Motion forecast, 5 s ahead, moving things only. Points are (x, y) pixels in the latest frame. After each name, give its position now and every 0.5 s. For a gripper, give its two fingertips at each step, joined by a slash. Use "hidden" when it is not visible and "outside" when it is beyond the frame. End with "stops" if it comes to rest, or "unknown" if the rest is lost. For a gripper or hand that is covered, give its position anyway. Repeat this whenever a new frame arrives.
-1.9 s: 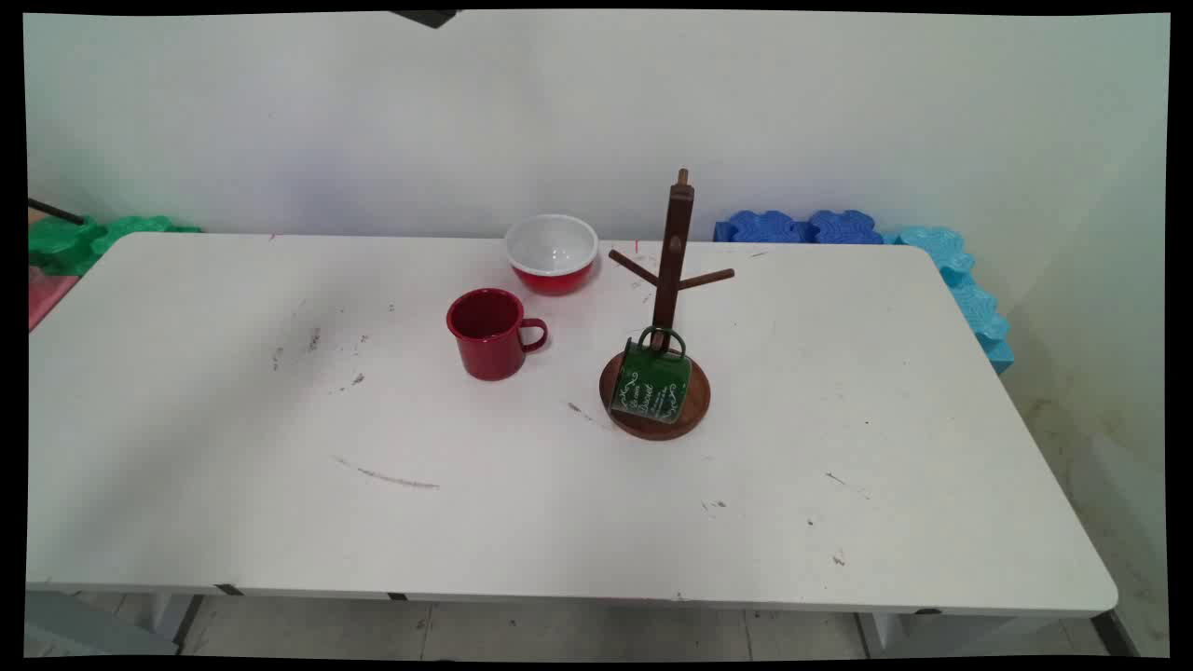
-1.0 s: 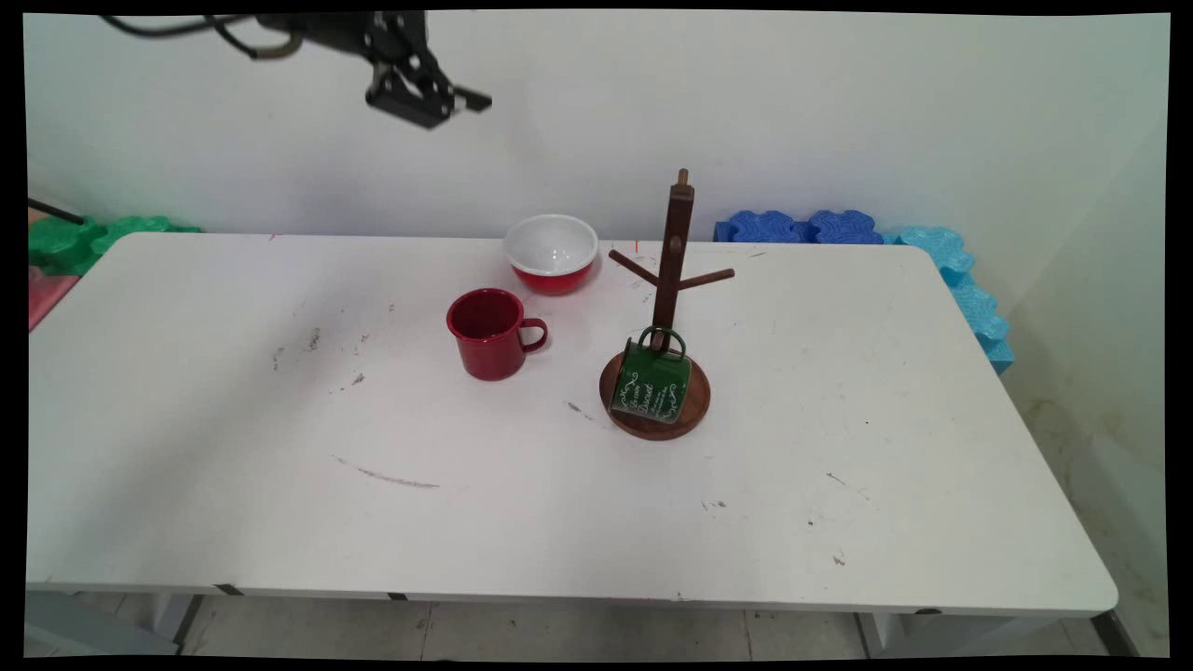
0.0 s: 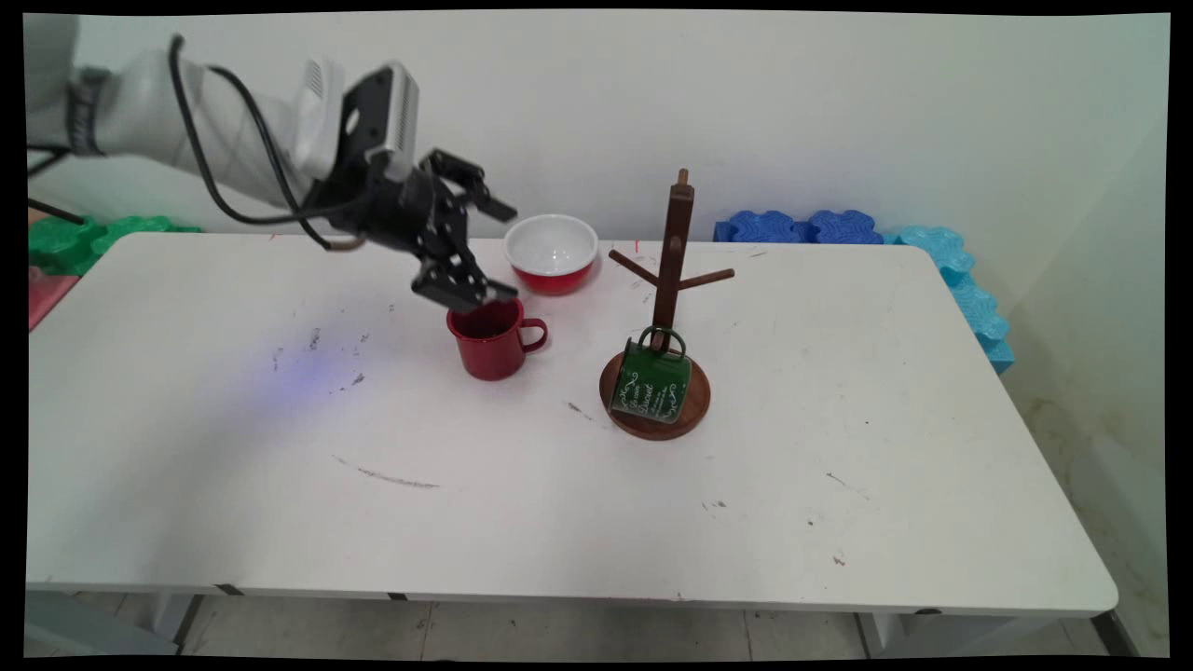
black robot gripper: (516, 295)/(515, 216) (542, 355)/(536, 285) (559, 397)/(552, 334) (577, 406)/(564, 351) (598, 404)/(582, 360) (614, 409)/(597, 366) (625, 412)/(611, 371) (632, 413)/(620, 374) (642, 401)/(633, 381) stops

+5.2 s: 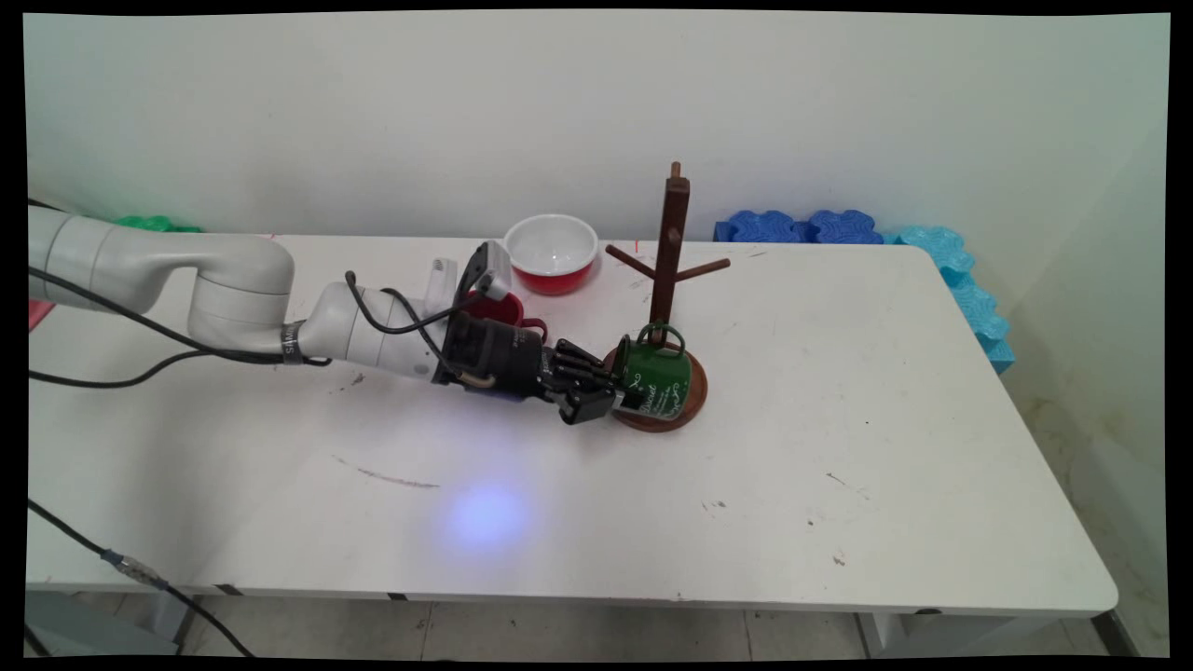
green mug: (652, 376) (654, 375) (647, 375) (624, 375) (592, 373) (562, 360) (538, 346) (507, 346) (483, 354) (464, 365) (456, 378)
black robot gripper: (645, 399)/(639, 388) (647, 398)/(641, 386) (639, 399)/(634, 387) (613, 403)/(611, 390) (578, 403)/(579, 390) (545, 390)/(547, 379) (518, 375)/(521, 362) (485, 375)/(490, 360) (461, 384)/(467, 369) (443, 396)/(449, 381) (436, 410)/(442, 395)

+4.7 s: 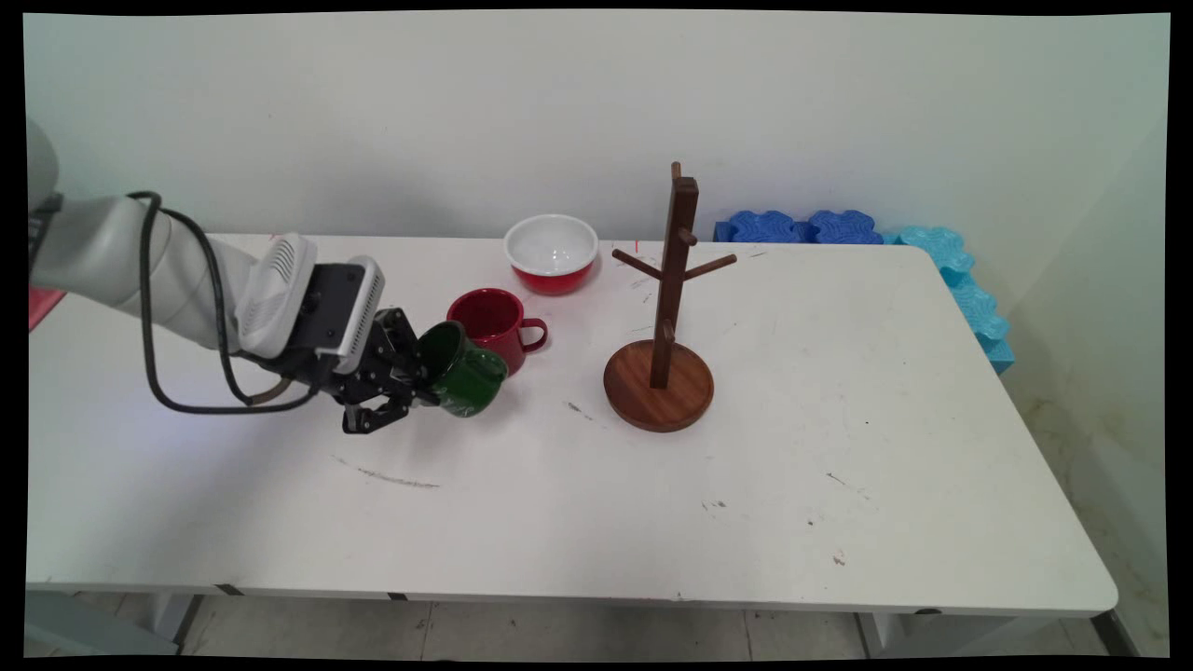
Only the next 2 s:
green mug: (460, 369) (455, 383) (451, 393) (449, 401) (448, 409)
black robot gripper: (440, 401)/(445, 386) (434, 414)/(440, 400) (429, 425)/(434, 410) (426, 430)/(433, 416) (424, 435)/(431, 422)

